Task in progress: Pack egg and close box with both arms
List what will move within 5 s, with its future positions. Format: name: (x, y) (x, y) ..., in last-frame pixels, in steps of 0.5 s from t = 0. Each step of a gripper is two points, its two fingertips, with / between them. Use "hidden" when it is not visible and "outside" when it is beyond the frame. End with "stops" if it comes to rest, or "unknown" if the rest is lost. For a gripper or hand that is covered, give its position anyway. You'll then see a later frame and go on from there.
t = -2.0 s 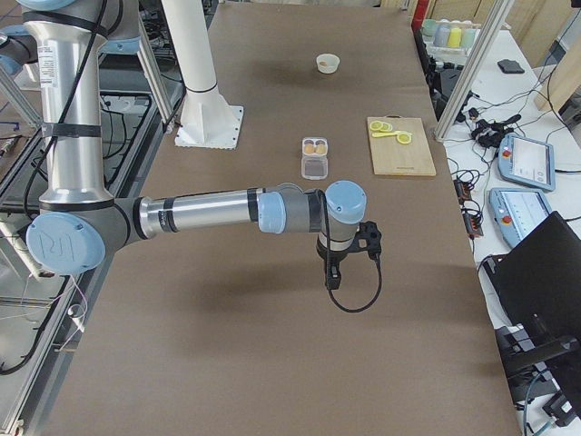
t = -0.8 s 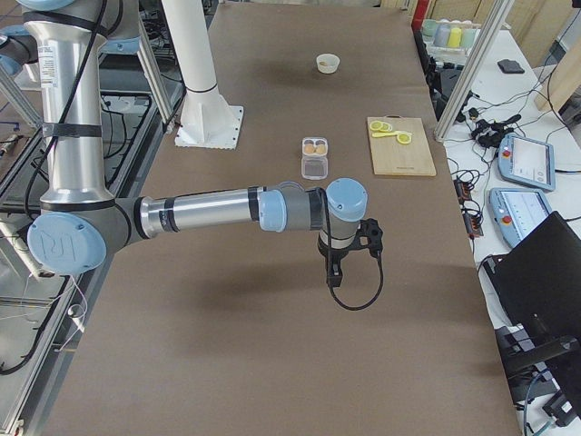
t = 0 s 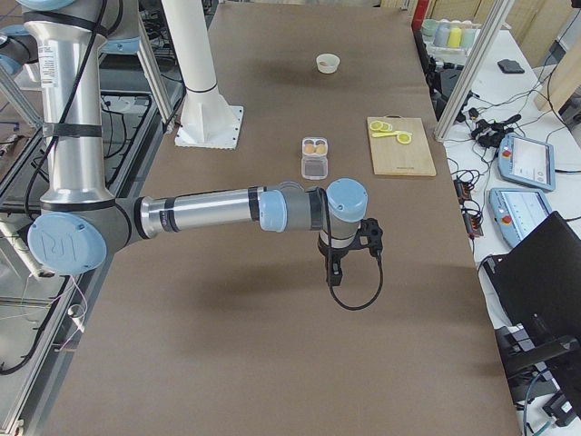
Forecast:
robot's left gripper: outside/(327, 3) outside/(327, 4) outside/(330, 3) outside/(333, 3) (335, 14)/(337, 20) (333, 37)/(335, 43) (330, 52)/(331, 59) (328, 56)/(328, 62) (327, 59)/(326, 66) (325, 63)/(324, 69) (324, 64)/(323, 70)
robot's right gripper: (327, 250)/(330, 280) (327, 245)/(331, 276) (327, 240)/(331, 271) (332, 233)/(338, 263) stops

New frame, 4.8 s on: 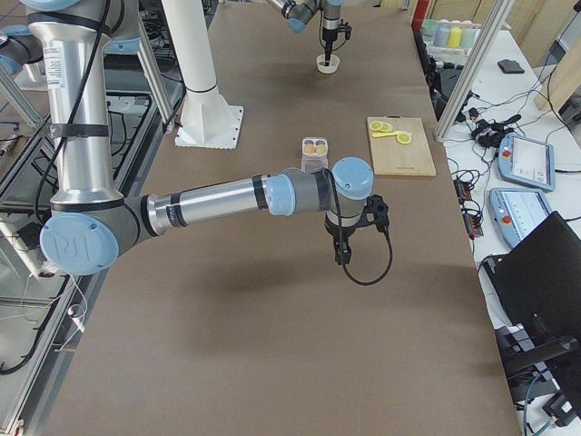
brown egg: (324, 64) hidden hidden hidden hidden hidden hidden hidden hidden hidden (333, 48)
robot's left gripper: (324, 63)/(324, 70) (323, 64)/(322, 71) (322, 65)/(321, 72) (321, 65)/(320, 72) (320, 67)/(319, 74) (320, 68)/(319, 74) (319, 68)/(318, 74) (319, 68)/(318, 74) (319, 67)/(318, 73) (322, 64)/(322, 69) (330, 52)/(331, 57)

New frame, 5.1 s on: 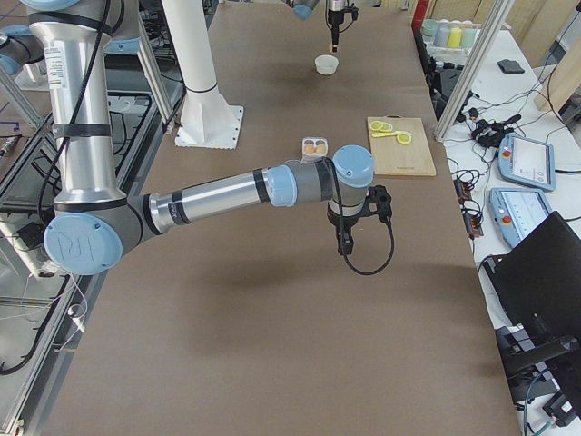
brown egg: (333, 48) (334, 62) (335, 77) (328, 100) (321, 114) (314, 127) (314, 131) (314, 132) (312, 134) (310, 139) (309, 141)
robot's left gripper: (331, 52)/(332, 56) (341, 55)/(344, 58) (332, 80)/(336, 82) (327, 103)/(331, 104) (317, 123)/(321, 122) (312, 131)/(317, 130) (313, 135)/(318, 134) (313, 135)/(318, 134) (313, 135)/(318, 134) (312, 133)/(319, 131) (315, 131)/(322, 129)

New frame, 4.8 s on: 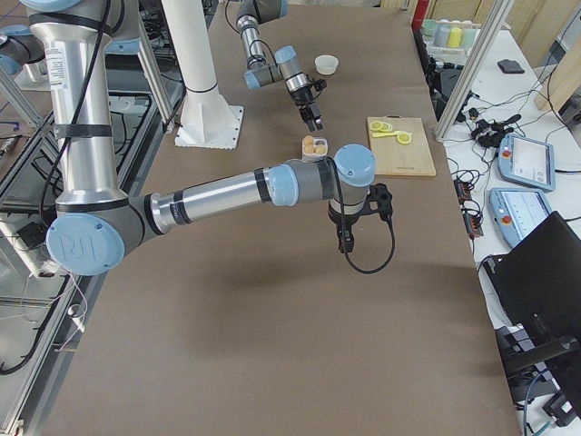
robot's left gripper: (313, 132)/(320, 130) (316, 130)/(324, 128) (318, 131)/(325, 129) (323, 131)/(324, 131) (326, 130)/(326, 130) (329, 128)/(329, 128) stops
robot's right gripper: (337, 218)/(342, 247) (342, 198)/(346, 228) (346, 174)/(347, 204) (349, 159)/(350, 188) (341, 154)/(339, 180) (326, 146)/(322, 169) (325, 158)/(319, 182) (320, 157)/(315, 181) (312, 151)/(307, 174) (314, 149)/(309, 172) (316, 153)/(311, 175)

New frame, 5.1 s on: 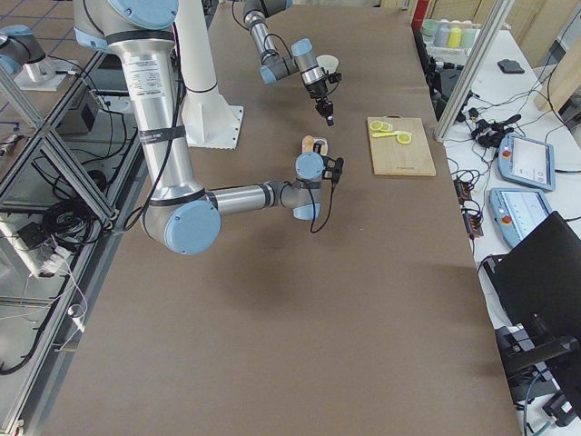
robot's right gripper: (317, 154)/(311, 176) (319, 160)/(314, 182) (322, 161)/(317, 183) (322, 162)/(318, 183) (322, 164)/(318, 184) (322, 165)/(318, 183) (320, 166)/(317, 181) stops

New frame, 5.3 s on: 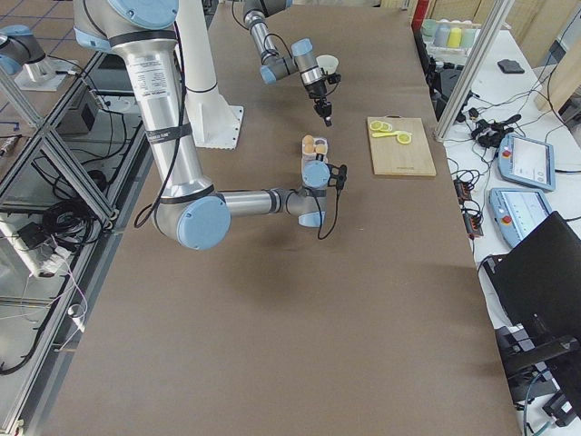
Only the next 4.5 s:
robot's left gripper: (328, 128)/(328, 128) (328, 128)/(328, 128) (328, 128)/(328, 128) (328, 128)/(328, 128) (328, 128)/(328, 128) (328, 128)/(328, 128) (324, 133)/(324, 133) (317, 139)/(317, 139) stops
robot's right gripper: (317, 169)/(316, 177) (317, 169)/(315, 177) (316, 170)/(315, 176) (315, 170)/(314, 175) (315, 172)/(315, 173) (316, 170)/(316, 171) (318, 170)/(318, 170) (318, 169)/(318, 169) (319, 166)/(319, 166) (318, 159)/(318, 160)

